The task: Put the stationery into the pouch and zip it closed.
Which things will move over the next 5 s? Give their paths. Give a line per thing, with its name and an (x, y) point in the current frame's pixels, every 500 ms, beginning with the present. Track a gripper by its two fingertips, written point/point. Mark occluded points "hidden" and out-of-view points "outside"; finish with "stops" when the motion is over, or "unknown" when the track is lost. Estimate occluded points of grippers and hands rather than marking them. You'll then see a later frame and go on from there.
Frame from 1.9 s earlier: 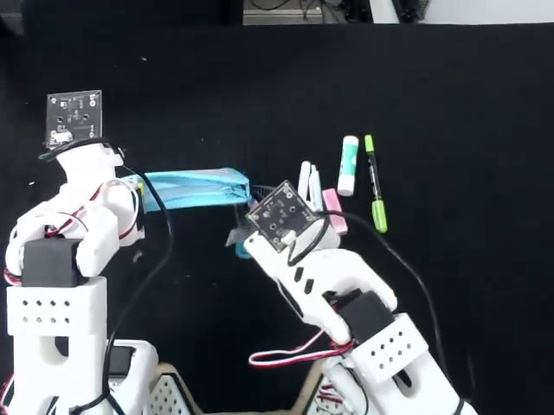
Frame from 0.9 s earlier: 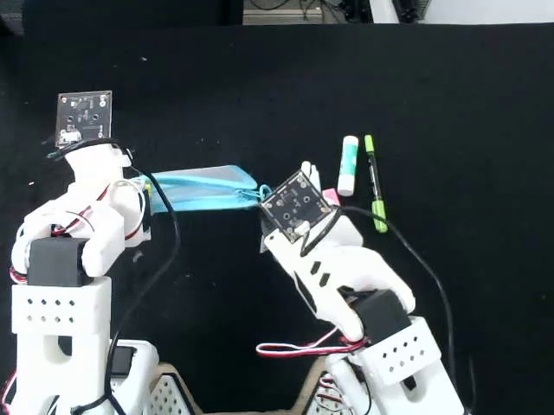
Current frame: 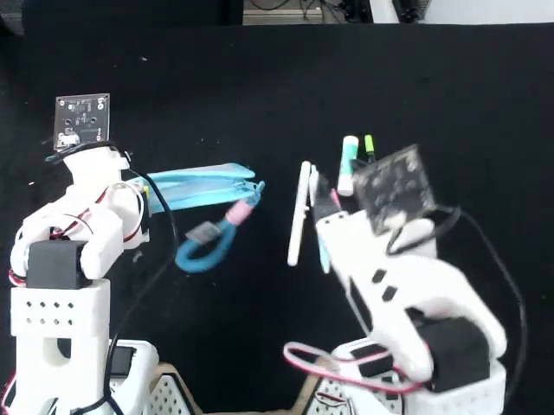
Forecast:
pink eraser: (335, 212) (335, 212) (335, 212) (335, 212) (338, 217) (345, 235) (350, 247) (350, 246) hidden (199, 195) (195, 185)
right gripper: (319, 174)/(351, 161) (343, 173)/(375, 169) (332, 187)/(358, 180) (326, 194)/(348, 188) (325, 204)/(343, 199) (332, 223)/(349, 217) (336, 234)/(354, 228) (328, 221)/(346, 214) (268, 200)/(287, 186) (182, 195)/(199, 173) (181, 185)/(197, 166)

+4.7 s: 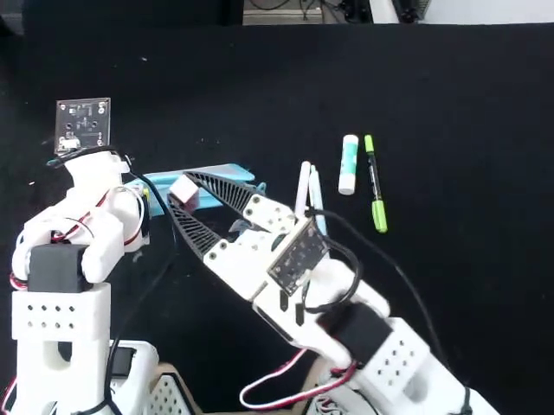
pink eraser: (184, 194) (202, 180) (184, 189) (173, 197) stops
green and white glue stick: (348, 165) (348, 165) (348, 165) (348, 165) (348, 165) (348, 165) (348, 165) (348, 165) (342, 164) (340, 165) (344, 185)
right gripper: (169, 194)/(184, 172) (189, 180)/(206, 162) (169, 190)/(183, 171) (187, 195)/(214, 161) (264, 178)/(295, 160) (341, 162)/(376, 160) (338, 149)/(369, 149) (341, 150)/(368, 153) (335, 153)/(353, 152) (332, 154)/(349, 153) (334, 172)/(352, 169)

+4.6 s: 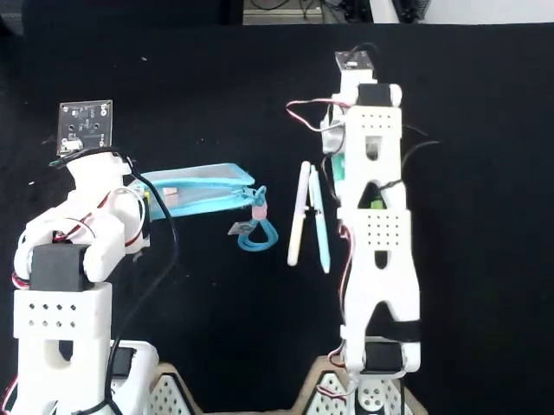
green and white glue stick: (340, 166) (345, 189) (351, 213) (356, 236) (326, 213) (297, 190) (218, 184) (192, 183) (184, 197) (199, 189) (196, 193)
right gripper: (332, 154)/(349, 153) (335, 176)/(352, 174) (338, 199)/(356, 194) (342, 221)/(359, 214) (309, 203)/(332, 192) (275, 184)/(304, 169) (198, 181)/(221, 160) (172, 184)/(192, 161) (166, 201)/(183, 178) (195, 189)/(214, 169) (262, 183)/(286, 169)

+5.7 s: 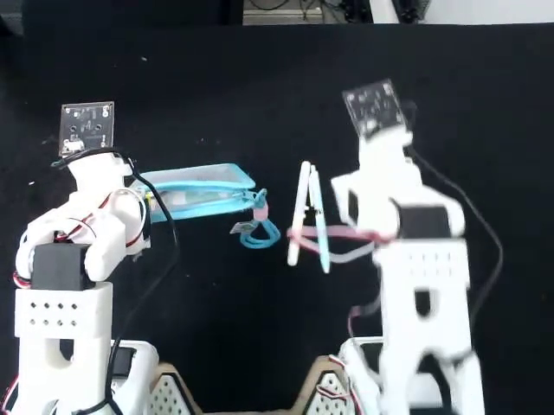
green and black marker: hidden (375, 183) hidden hidden hidden hidden (379, 209) hidden hidden (394, 255) (338, 212)
right gripper: (355, 176)/(387, 169) (360, 152)/(388, 150) (364, 147)/(390, 146) (364, 148)/(383, 147) (364, 150)/(377, 148) (363, 158)/(372, 155) (360, 183)/(369, 179) (364, 230)/(373, 225) (365, 234)/(375, 229) (369, 220)/(380, 215) (314, 187)/(331, 176)

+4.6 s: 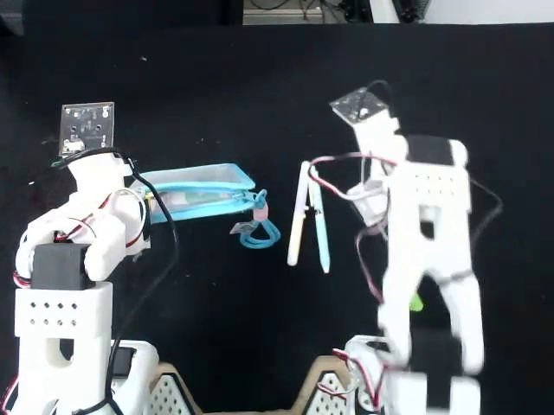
green and black marker: (394, 255) (324, 201) (239, 183) (210, 187) (189, 198) (190, 199) (197, 198) stops
light blue pen: (320, 219) hidden (320, 219) (320, 219) (320, 219) (320, 219) (320, 219) (319, 218) (324, 215) (350, 218) (359, 213)
right gripper: (370, 217)/(381, 212) (299, 180)/(319, 167) (230, 175)/(247, 160) (203, 183)/(217, 169) (194, 194)/(209, 176) (233, 189)/(250, 176) (282, 180)/(303, 173) (312, 177)/(328, 175) (315, 180)/(326, 178) (334, 187)/(344, 183) (341, 183)/(350, 179)

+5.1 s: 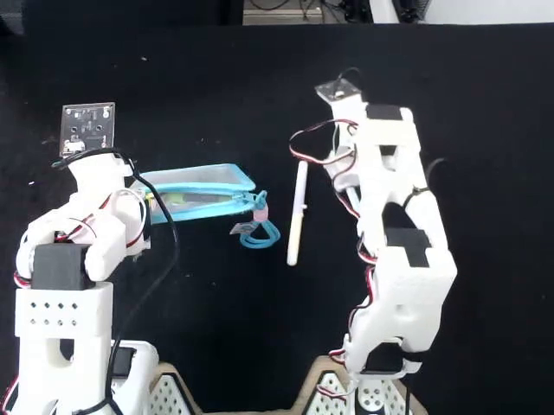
light blue pen: (357, 210) (356, 208) (364, 211) (334, 221) (255, 197) (218, 188) (196, 186) (201, 196) stops
right gripper: (339, 181)/(349, 176) (338, 180)/(347, 176) (344, 180)/(353, 176) (295, 173)/(311, 164) (229, 180)/(248, 166) (198, 180)/(214, 164) (178, 180)/(192, 164) (175, 213)/(193, 191) (213, 202)/(237, 171) (305, 173)/(337, 170) (297, 176)/(323, 179)

